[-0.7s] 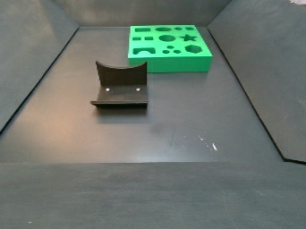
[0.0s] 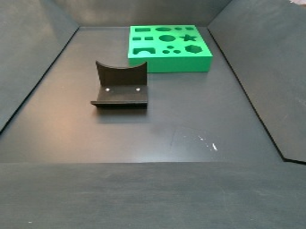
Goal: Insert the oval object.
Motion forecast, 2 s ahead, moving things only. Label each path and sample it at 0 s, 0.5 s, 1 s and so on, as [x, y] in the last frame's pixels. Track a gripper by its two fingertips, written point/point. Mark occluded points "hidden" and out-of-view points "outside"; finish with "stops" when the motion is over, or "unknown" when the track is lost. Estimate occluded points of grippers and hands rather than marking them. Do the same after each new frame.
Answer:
blue oval peg: hidden [168, 0] [166, 12] [162, 18] [165, 26]
robot gripper: outside outside [157, 7]/[176, 7] [153, 17]/[172, 17] [156, 25]/[175, 25]

